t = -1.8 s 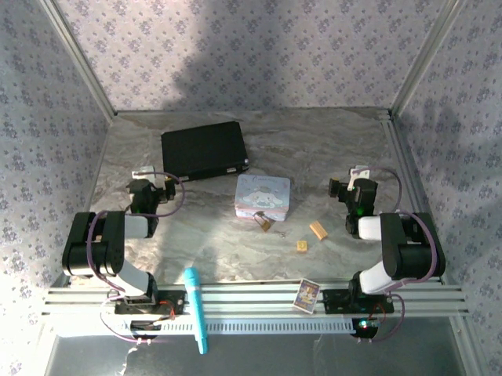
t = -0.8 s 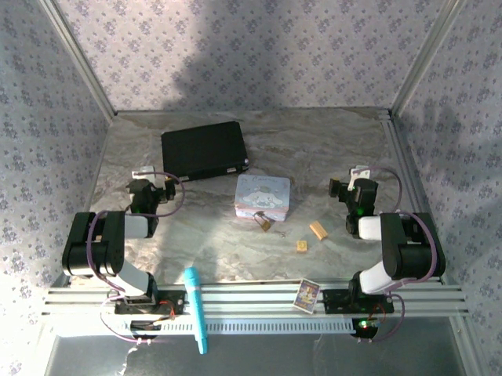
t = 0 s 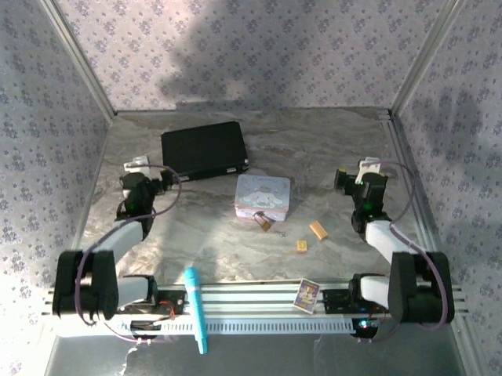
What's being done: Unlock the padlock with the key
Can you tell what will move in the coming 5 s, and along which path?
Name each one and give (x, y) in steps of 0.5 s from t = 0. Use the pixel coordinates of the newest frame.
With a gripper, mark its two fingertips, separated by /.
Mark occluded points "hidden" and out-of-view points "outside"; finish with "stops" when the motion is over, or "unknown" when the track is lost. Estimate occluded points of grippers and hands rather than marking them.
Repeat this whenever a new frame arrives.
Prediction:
small silver key: (281, 233) (281, 233) (281, 233) (281, 233) hidden hidden hidden hidden hidden (263, 224) (265, 209)
robot's left gripper: (135, 174)/(163, 169) (177, 182)/(196, 169) (231, 216)/(252, 206) (238, 223)/(257, 211) (239, 227)/(259, 216) (239, 228)/(258, 218) (253, 223)/(266, 214) (262, 227)/(271, 214) (265, 225)/(268, 220) (264, 221)/(264, 221) (267, 191)/(267, 191)
robot's right gripper: (344, 170)/(373, 174) (329, 177)/(352, 182) (289, 223)/(305, 223) (282, 236)/(291, 235) (280, 235)/(287, 234) (279, 232)/(280, 232) (278, 228)/(278, 228) (272, 228)/(272, 228) (268, 229)/(268, 229) (268, 231)/(273, 230) (269, 204)/(278, 208)

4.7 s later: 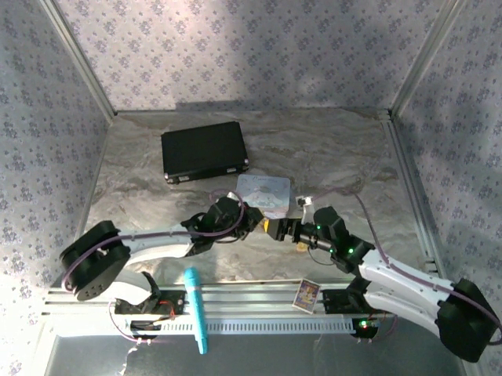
small silver key: (263, 224) (267, 200) (270, 197) (268, 197) (269, 197) (275, 202) (284, 210) (291, 216) (293, 218) (295, 220) (287, 230)
robot's left gripper: (263, 216)/(263, 216) (268, 185)/(268, 185) (268, 182)/(268, 182) (269, 183)/(269, 183) (270, 183)/(270, 183) (249, 195)/(264, 183) (238, 223)/(257, 214) (251, 226)/(268, 219) (253, 226)/(265, 222) (253, 228)/(261, 225) (257, 229)/(260, 227)
robot's right gripper: (266, 223)/(283, 222) (270, 200)/(274, 202) (273, 197)/(274, 198) (272, 198)/(272, 198) (273, 198)/(273, 198) (277, 202)/(277, 202) (288, 212)/(288, 212) (295, 220)/(295, 220) (298, 222)/(298, 222) (299, 223)/(299, 223) (294, 230)/(294, 230)

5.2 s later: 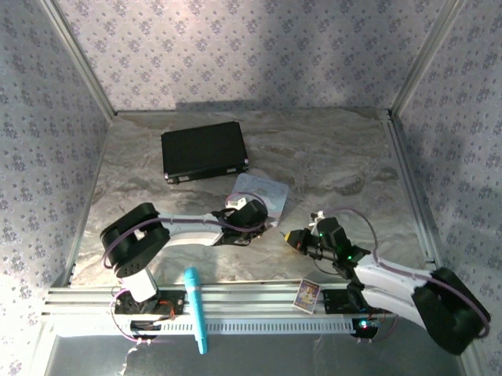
small silver key: (283, 234) (279, 231) (274, 229) (271, 227) stops
brass padlock: (260, 226) (260, 223) (261, 220) (261, 219) (261, 218) stops
blue and pink tin box: (257, 200) (257, 197) (257, 193) (256, 193) (255, 192) stops
robot's left gripper: (257, 228)/(260, 226) (263, 220)/(265, 218) (264, 217)/(265, 215) stops
robot's right gripper: (286, 237)/(287, 237) (276, 232)/(276, 232) (275, 230)/(275, 230) (274, 229)/(274, 229) (273, 229)/(274, 229) (274, 228)/(274, 228) (272, 226)/(272, 227) (270, 229)/(270, 229) (273, 230)/(273, 230) (272, 229)/(272, 229) (273, 225)/(273, 225)

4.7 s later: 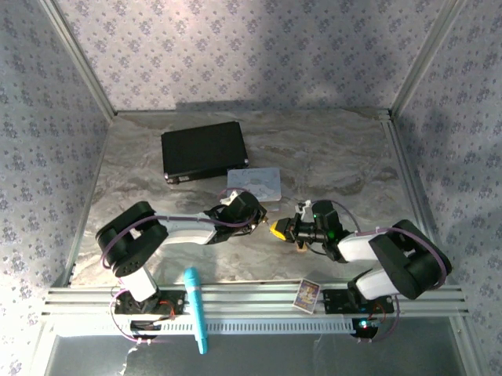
small silver key: (269, 225) (269, 223) (267, 219) (268, 218) (269, 217) (269, 217) (269, 216) (269, 215) (270, 214) (270, 212) (271, 209)
brass padlock: (261, 215) (261, 215) (260, 212) (260, 211) (261, 210) (261, 209) (261, 209) (262, 208) (262, 207) (263, 205) (264, 203)
blue and pink tin box: (254, 190) (253, 188) (251, 186) (251, 185) (252, 184) (252, 183) (253, 182) (252, 182) (252, 181) (251, 179) (250, 177)
robot's left gripper: (262, 214)/(263, 212) (262, 213)/(263, 211) (261, 210)/(262, 208) (263, 209)/(264, 207) (263, 208)/(264, 206) (263, 208)/(264, 206) (262, 207)/(264, 205) (263, 207)/(265, 205) (265, 208)/(266, 206) (265, 205)/(266, 203) (266, 202)/(267, 201)
robot's right gripper: (271, 228)/(271, 228) (273, 225)/(273, 225) (270, 223)/(270, 223) (272, 221)/(272, 222) (273, 219)/(273, 219) (272, 218)/(273, 218) (273, 218)/(273, 218) (273, 218)/(273, 218) (273, 217)/(273, 218) (273, 214)/(273, 214) (274, 210)/(274, 211)

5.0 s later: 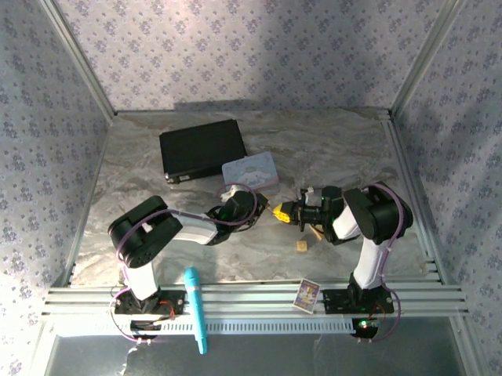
small silver key: (271, 209) (271, 211) (271, 210) (271, 210) (275, 211) (278, 216) stops
brass padlock: (264, 203) (264, 204) (265, 204) (266, 204) (270, 204) (273, 209) stops
blue and pink tin box: (250, 177) (253, 178) (255, 178) (256, 178) (260, 178) (266, 184) stops
robot's left gripper: (266, 202)/(267, 201) (266, 203)/(267, 202) (268, 204)/(269, 203) (268, 205)/(269, 204) (271, 206)/(272, 204) (275, 213)/(277, 211) stops
robot's right gripper: (274, 210)/(274, 211) (273, 212)/(273, 212) (271, 210)/(271, 210) (272, 211)/(272, 211) (273, 208)/(281, 220) (290, 215)/(302, 220) (283, 218)/(293, 213) (276, 223)/(283, 216) (276, 220)/(279, 216) stops

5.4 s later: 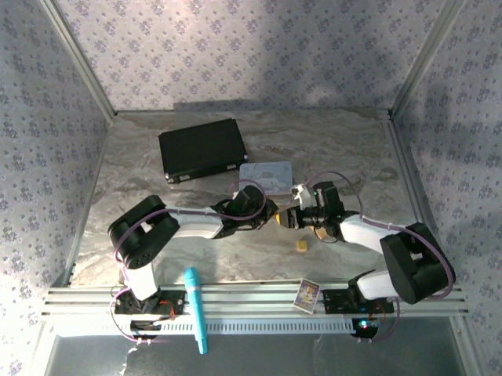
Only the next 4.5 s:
small silver key: (277, 215) (278, 216) (277, 219) (274, 223) (265, 226) (256, 226) hidden hidden (246, 223) (246, 223)
brass padlock: (272, 208) (273, 209) (273, 212) (270, 216) (267, 217) hidden hidden hidden (252, 218) (252, 218)
robot's left gripper: (275, 211)/(276, 210) (275, 211)/(277, 210) (275, 214)/(277, 212) (273, 216)/(275, 215) (259, 217)/(262, 217) (249, 217)/(253, 217) (243, 224)/(250, 226) (243, 226)/(250, 229) (237, 214)/(265, 221) (205, 208)/(232, 203)
robot's right gripper: (279, 216)/(284, 214) (280, 216)/(288, 215) (291, 205)/(303, 206) (289, 185)/(304, 188) (281, 186)/(295, 188) (278, 186)/(290, 187) (278, 186)/(290, 187) (278, 185)/(290, 186) (281, 181)/(299, 182) (265, 185)/(291, 181)

